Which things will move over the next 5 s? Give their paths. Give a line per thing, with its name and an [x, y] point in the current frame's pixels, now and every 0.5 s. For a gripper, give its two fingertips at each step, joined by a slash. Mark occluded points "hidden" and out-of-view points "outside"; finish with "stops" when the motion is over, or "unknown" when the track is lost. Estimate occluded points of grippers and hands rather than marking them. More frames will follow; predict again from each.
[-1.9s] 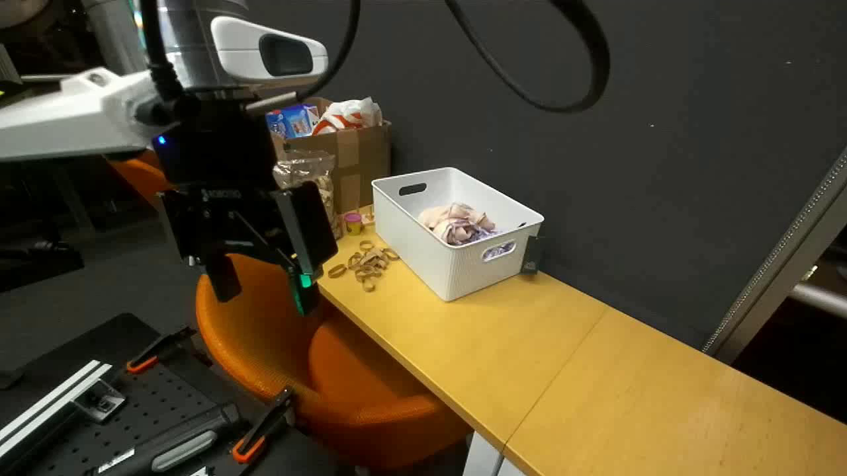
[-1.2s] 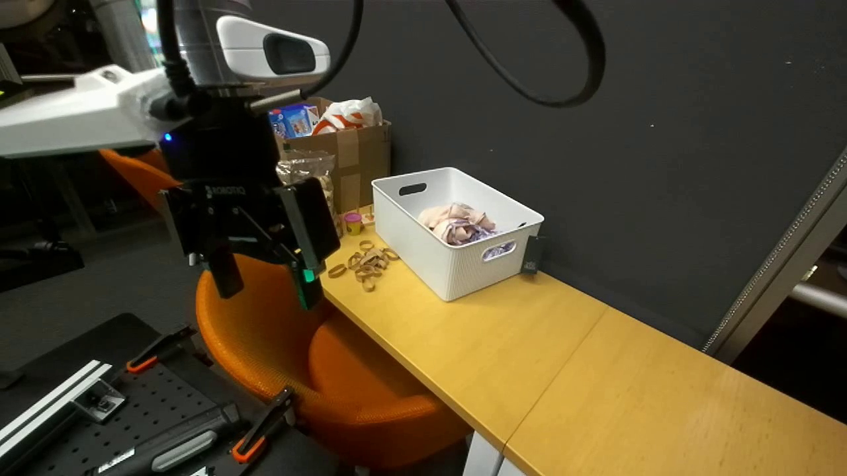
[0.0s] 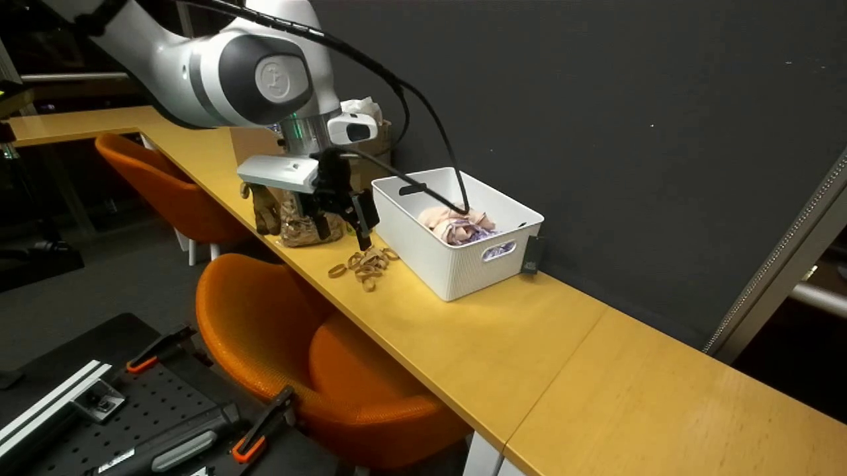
bunch of tan rubber bands: [368, 263] [368, 263] [368, 263] [368, 263] [367, 263] [369, 261] [372, 254] [352, 210] [329, 175] [308, 157] [301, 151]
gripper: [365, 247]/[328, 238] [380, 257]/[352, 242] [383, 271]/[358, 255] [382, 276]/[358, 261] [379, 270]/[354, 257] [374, 267]/[362, 262] [367, 258]/[366, 257] [355, 216]/[354, 215] [329, 172]/[327, 171] [309, 166]/[308, 166] [304, 141]/[302, 141]

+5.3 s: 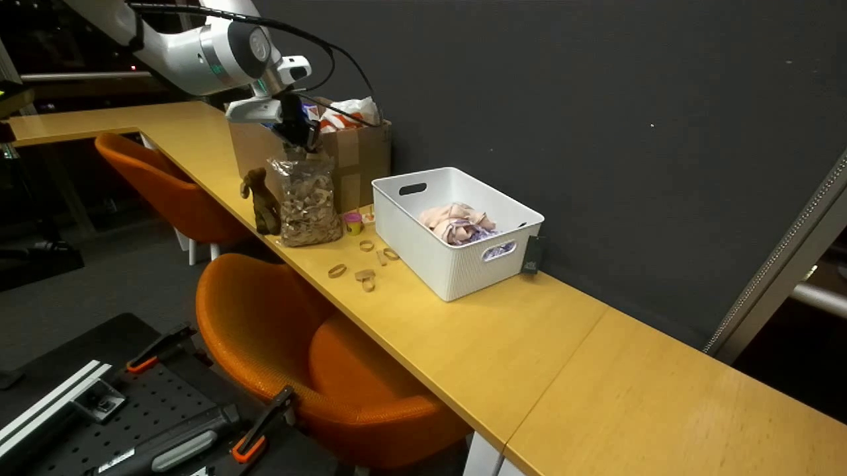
bunch of tan rubber bands: [306, 155] [301, 156] [296, 158] [300, 168] [300, 171] [300, 172] [300, 172] hidden hidden hidden hidden
gripper: [314, 155]/[313, 155] [308, 164]/[307, 164] [302, 161]/[300, 161] [308, 158]/[291, 158] [311, 144]/[283, 144] [322, 137]/[294, 136] [357, 156]/[328, 151] [407, 224]/[378, 207] [393, 269]/[366, 252] [396, 255]/[369, 244] [405, 256]/[379, 247]

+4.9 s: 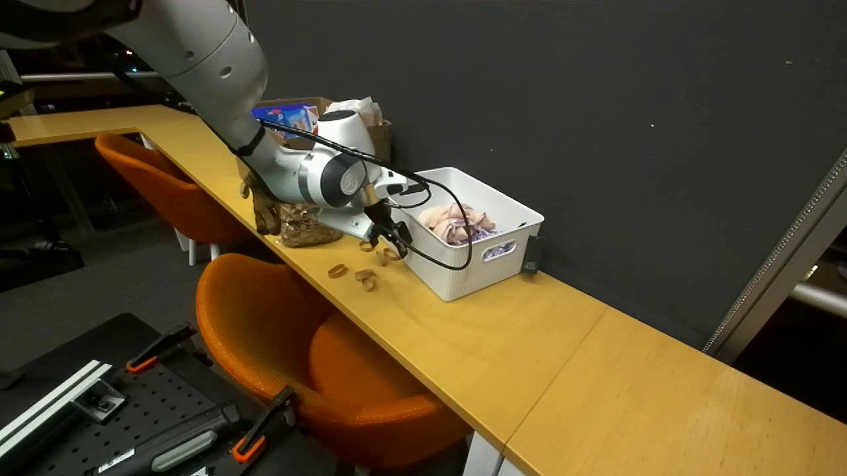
gripper: [403, 255]/[376, 245] [399, 257]/[373, 249] [395, 259]/[370, 251] [396, 254]/[371, 247] [395, 252]/[370, 245] [392, 255]/[367, 248] [387, 253]/[372, 249] [379, 251]/[378, 250] [373, 247]/[373, 247] [379, 248]/[379, 248] [384, 257]/[376, 254]

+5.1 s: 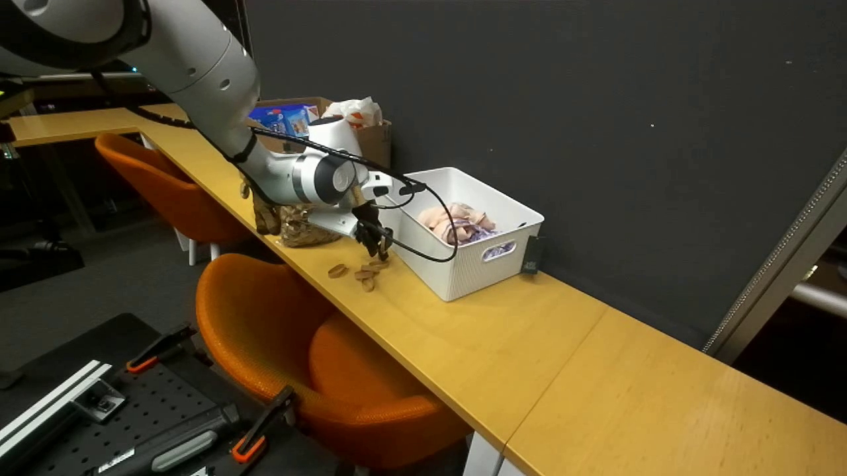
gripper: [384, 258]/[374, 255] [392, 270]/[371, 262] [387, 267]/[379, 264] [382, 263]/[381, 263] [372, 257]/[371, 257] [369, 259]/[368, 259] [366, 269]/[365, 269] [367, 275]/[356, 270] [380, 278]/[354, 268] [374, 279]/[350, 267] [373, 283]/[355, 266]

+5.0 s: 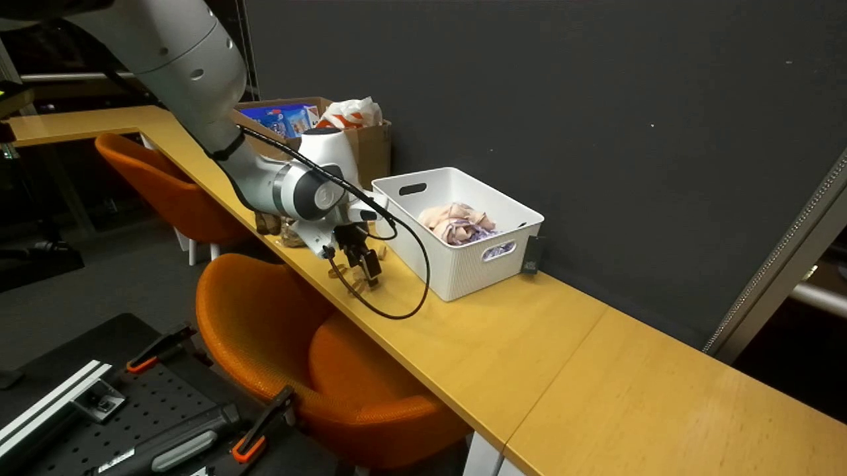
few tan rubber bands: [364, 275] [364, 275] [364, 275] [365, 276] [366, 281] [367, 280] [365, 270] [372, 228] [369, 179] [335, 161] [307, 154]
gripper: [373, 283]/[355, 266] [369, 282]/[359, 261] [366, 286]/[361, 264] [367, 290]/[364, 268] [369, 287]/[367, 275] [368, 280]/[368, 279] [368, 273]/[368, 272] [372, 234]/[371, 233] [373, 177]/[373, 177] [331, 164]/[330, 164] [308, 151]/[307, 151]

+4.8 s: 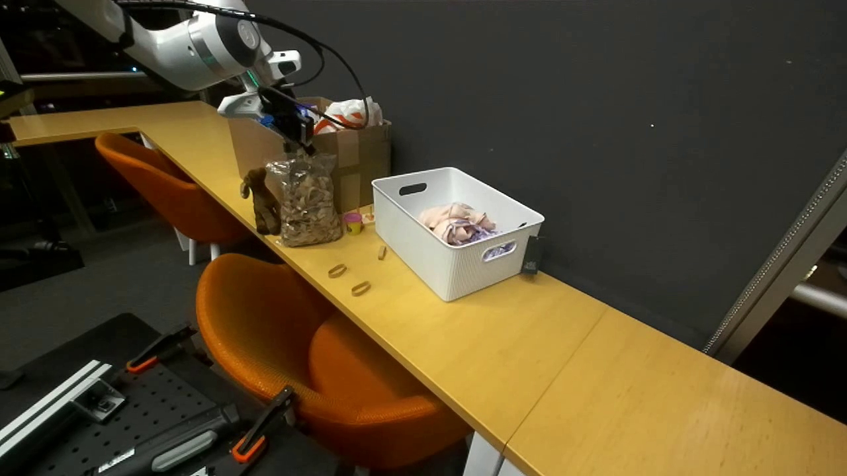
gripper: [312, 152]/[312, 152] [306, 151]/[305, 151] [297, 157]/[296, 157] [299, 157]/[283, 156] [309, 146]/[281, 147] [329, 156]/[303, 152] [364, 232]/[335, 216] [367, 288]/[336, 268] [385, 288]/[353, 271] [389, 289]/[359, 275] [380, 291]/[352, 278]

